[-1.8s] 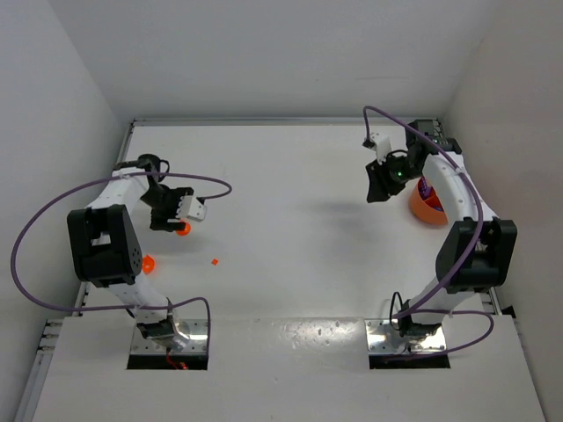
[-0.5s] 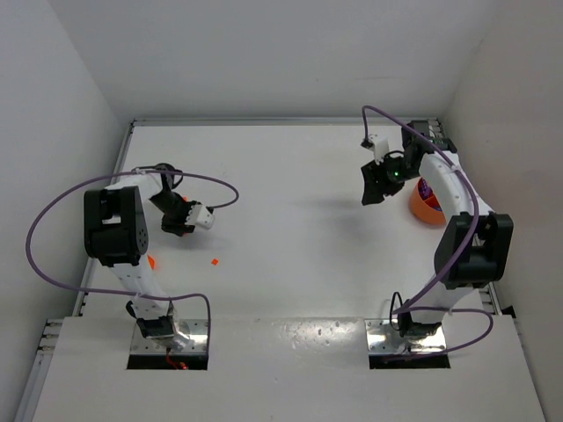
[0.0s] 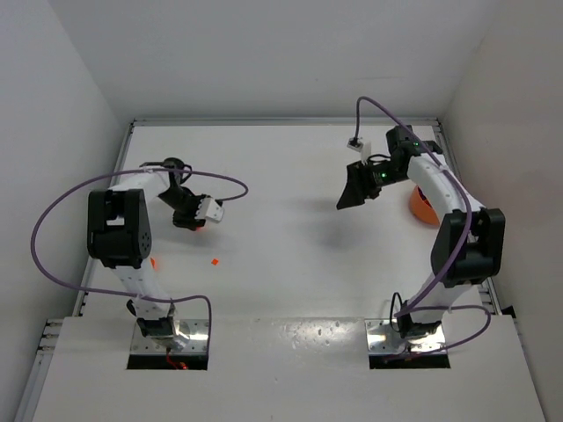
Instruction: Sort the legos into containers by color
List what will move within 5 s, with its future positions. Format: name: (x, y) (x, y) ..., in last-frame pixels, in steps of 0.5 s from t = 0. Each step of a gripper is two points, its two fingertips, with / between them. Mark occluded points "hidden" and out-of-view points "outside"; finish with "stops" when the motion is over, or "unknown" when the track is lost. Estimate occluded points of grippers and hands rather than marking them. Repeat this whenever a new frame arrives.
round orange lego piece: (199, 226) (236, 207) (262, 205) (273, 206) (327, 194) (423, 170) (450, 181) (447, 187) hidden hidden hidden
robot's left gripper: (200, 218)/(196, 230) (238, 201)/(236, 214) (269, 199)/(269, 212) (274, 199)/(275, 211) (261, 180)/(271, 203) (243, 183)/(260, 199) (243, 172)/(261, 189) (243, 172)/(261, 188) (233, 169)/(254, 186) (147, 219)/(174, 230) (130, 254)/(157, 263)
robot's right gripper: (337, 207)/(345, 202) (305, 205)/(310, 210) (277, 203)/(283, 210) (271, 204)/(271, 204) (320, 191)/(321, 191) (431, 173)/(432, 173) (450, 179)/(451, 179) (445, 184)/(447, 185) (440, 177)/(447, 180) (405, 171)/(413, 170) (391, 177)/(398, 175)

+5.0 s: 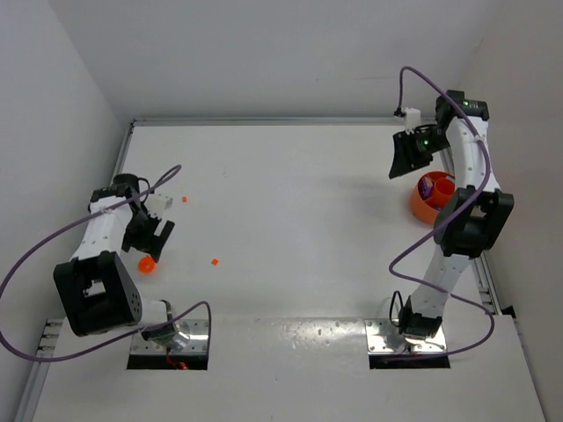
round orange lego piece: (147, 264) (147, 264) (147, 264) (147, 264) (150, 259) (176, 188) (287, 185) (298, 198) (300, 201) (313, 197) (404, 171)
robot's left gripper: (130, 251)/(157, 260) (121, 271)/(135, 269) (133, 269)/(143, 264) (138, 267)/(145, 263) (147, 264)/(148, 263) (175, 180)/(175, 180) (283, 181)/(283, 181) (296, 196)/(296, 196) (299, 198)/(299, 198) (286, 188)/(301, 196) (233, 121)/(254, 123)
robot's right gripper: (391, 177)/(398, 175) (387, 189)/(394, 186) (384, 192)/(391, 189) (383, 193)/(390, 189) (383, 193)/(390, 190) (376, 188)/(382, 185) (354, 181)/(358, 179) (313, 210)/(316, 211) (300, 193)/(302, 193) (309, 193)/(309, 193) (407, 166)/(407, 166)

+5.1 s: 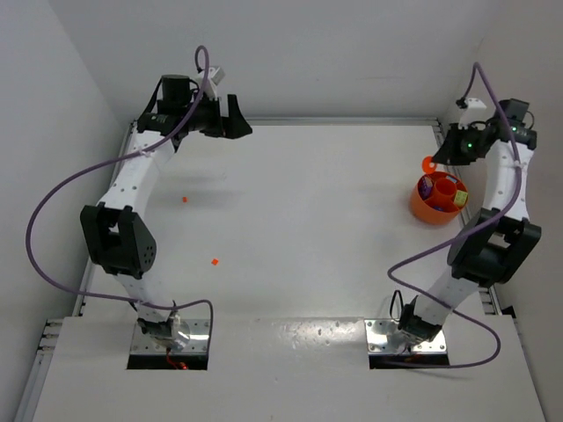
round orange lego piece: (429, 164) (446, 184) (444, 189) (450, 181) (453, 177) hidden hidden hidden hidden hidden hidden
robot's left gripper: (228, 126)/(251, 129) (202, 135)/(228, 140) (196, 154)/(223, 158) (191, 160)/(218, 163) (190, 160)/(217, 163) (187, 161)/(214, 162) (163, 175)/(190, 178) (156, 206)/(176, 209) (179, 197)/(198, 198) (179, 197)/(191, 196) (184, 198)/(191, 198)
robot's right gripper: (433, 160)/(434, 160) (452, 179)/(453, 179) (449, 185)/(451, 185) (456, 171)/(457, 171) (457, 174)/(458, 174) (448, 172)/(461, 171) (418, 138)/(431, 131) (392, 159)/(402, 158) (390, 177)/(400, 176) stops

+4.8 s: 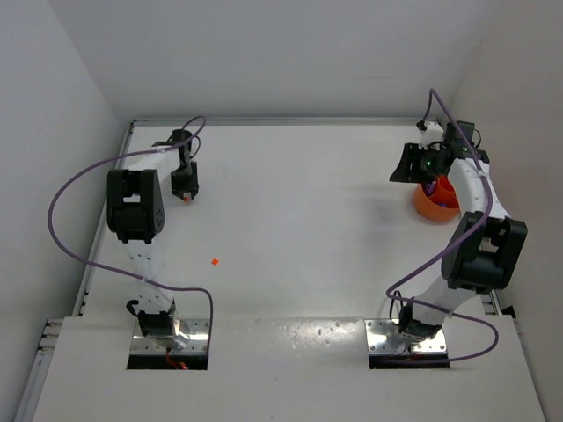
tiny orange lego: (185, 200) (185, 200) (185, 200) (186, 199) (190, 196) (194, 194) (215, 168) (221, 168) hidden hidden hidden
robot's left gripper: (184, 198)/(192, 198) (183, 200)/(188, 199) (184, 200)/(190, 199) (183, 200)/(190, 199) (183, 199)/(190, 198) (189, 197)/(191, 197) (223, 150)/(224, 149) (219, 166)/(220, 165) (225, 175)/(225, 173) (230, 176)/(230, 175) (233, 179)/(233, 178)
robot's right gripper: (391, 179)/(403, 179) (388, 181)/(399, 182) (386, 181)/(395, 182) (385, 181)/(394, 182) (384, 180)/(393, 180) (372, 185)/(378, 185) (291, 165)/(295, 165) (240, 165)/(244, 165) (223, 174)/(231, 175) (224, 179)/(231, 181) (227, 183)/(231, 184)

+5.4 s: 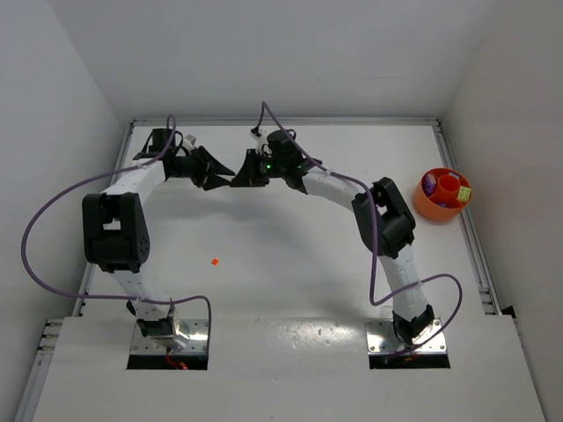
robot's left gripper: (231, 182)/(235, 174) (211, 179)/(227, 163) (196, 161)/(220, 154) (196, 171)/(220, 168) (195, 174)/(220, 172) (195, 178)/(218, 181) (201, 240)/(207, 253) (212, 247)/(209, 258) (219, 259)/(215, 268) stops
robot's right gripper: (233, 183)/(233, 183) (300, 166)/(301, 165) (416, 179)/(417, 179) (448, 185)/(449, 185) (452, 180)/(458, 180) (435, 179)/(458, 179) (389, 198)/(408, 193) (384, 201)/(401, 197) stops

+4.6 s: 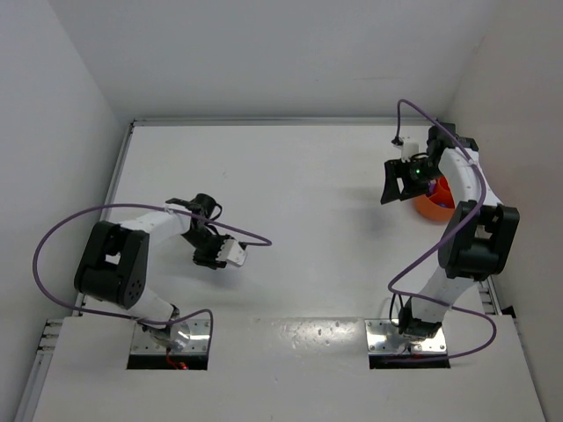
small square orange lego: hidden hidden hidden (215, 256) (215, 256) (215, 256) hidden hidden hidden hidden (179, 278)
robot's left gripper: (221, 259)/(216, 269) (222, 258)/(219, 264) (221, 260)/(220, 261) (227, 240)/(226, 250) (215, 248)/(217, 255) (215, 250)/(220, 257) (216, 254)/(220, 261) (214, 251)/(220, 258) (215, 252)/(221, 259) (185, 252)/(191, 261) (175, 272)/(180, 282)
robot's right gripper: (382, 202)/(399, 199) (382, 202)/(399, 199) (383, 202)/(399, 199) (380, 204)/(396, 202) (380, 204)/(395, 202) (379, 204)/(395, 202) (379, 204)/(394, 202) (379, 204)/(394, 202) (379, 205)/(394, 204) (377, 209)/(391, 208) (375, 209)/(389, 208)

